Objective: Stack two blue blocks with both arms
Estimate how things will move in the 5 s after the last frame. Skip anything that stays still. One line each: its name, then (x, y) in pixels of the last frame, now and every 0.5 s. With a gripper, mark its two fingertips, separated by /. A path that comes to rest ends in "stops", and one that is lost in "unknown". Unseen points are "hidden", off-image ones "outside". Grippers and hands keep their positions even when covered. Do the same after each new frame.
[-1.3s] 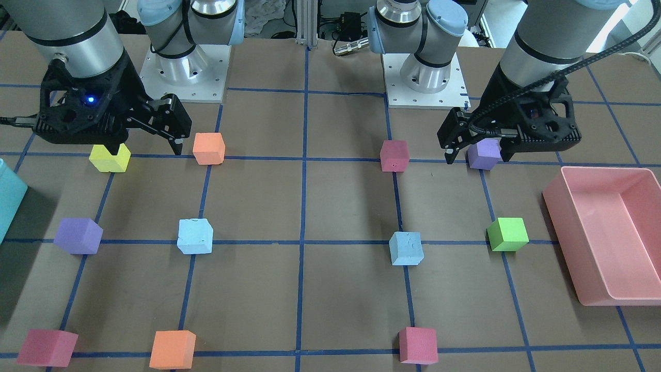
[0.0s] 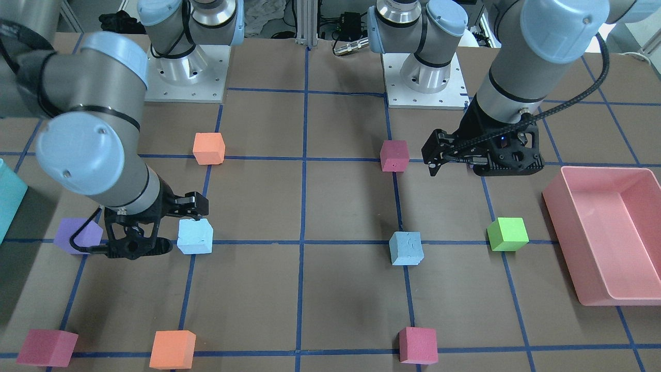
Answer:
light blue block: (195, 236) (195, 236) (195, 236) (225, 254) (270, 280) (299, 298) stops
light blue block: (406, 248) (406, 248) (406, 248) (406, 248) (406, 248) (406, 250) (406, 256) (407, 262) (379, 274) (328, 285) (299, 291)
robot's left gripper: (479, 171)/(433, 173) (457, 210)/(412, 211) (437, 241)/(396, 240) (428, 254)/(390, 254) (422, 248)/(386, 248) (421, 250)/(385, 249) (414, 254)/(393, 253) (416, 267)/(392, 266) (385, 285)/(359, 286) (329, 298)/(303, 299) (310, 294)/(284, 294)
robot's right gripper: (196, 215)/(149, 218) (207, 235)/(168, 241) (206, 236)/(180, 240) (235, 254)/(210, 257) (304, 288)/(280, 291) (315, 294)/(291, 296) (312, 297)/(270, 300) (262, 263)/(212, 262) (226, 182)/(172, 183) (225, 171)/(174, 173) (219, 166)/(167, 167)

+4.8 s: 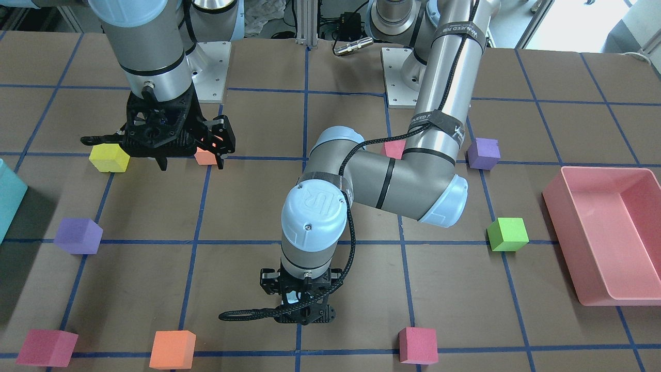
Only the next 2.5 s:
robot's left gripper: (313, 296)/(287, 296) (310, 294)/(285, 294) (320, 294)/(277, 294) (342, 289)/(295, 289) (400, 239)/(350, 240) (455, 170)/(405, 171)

